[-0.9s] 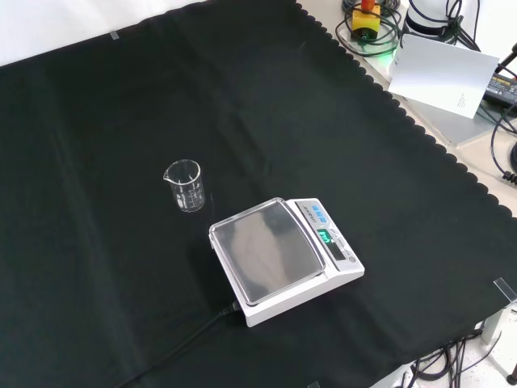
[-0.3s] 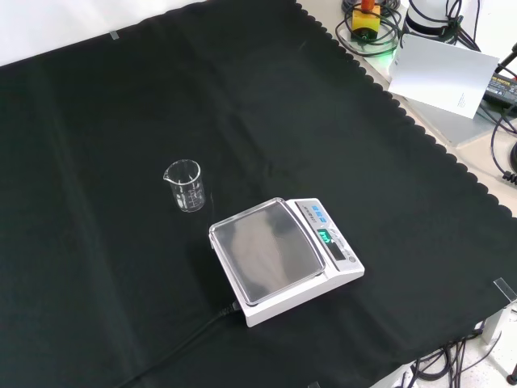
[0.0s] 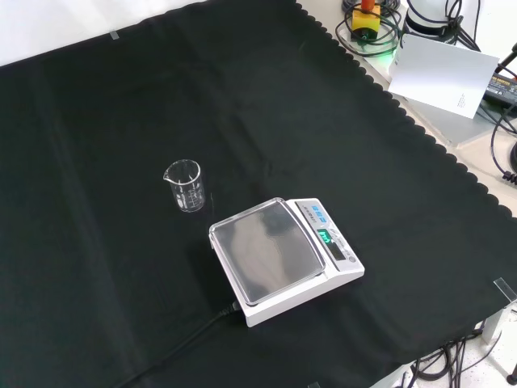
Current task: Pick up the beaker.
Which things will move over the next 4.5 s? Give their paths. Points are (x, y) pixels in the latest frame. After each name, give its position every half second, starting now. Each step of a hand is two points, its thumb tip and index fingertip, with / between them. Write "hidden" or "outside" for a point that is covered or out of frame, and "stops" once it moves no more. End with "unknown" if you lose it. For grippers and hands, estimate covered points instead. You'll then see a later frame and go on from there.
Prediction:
white robot hand: outside (268, 27)/(186, 5) (257, 66)/(171, 49) (232, 104)/(146, 90) (207, 149)/(128, 140) (204, 168)/(129, 162) (207, 180)/(134, 177) (209, 192)/(139, 191) (208, 196)/(146, 200) (212, 199)/(164, 195)

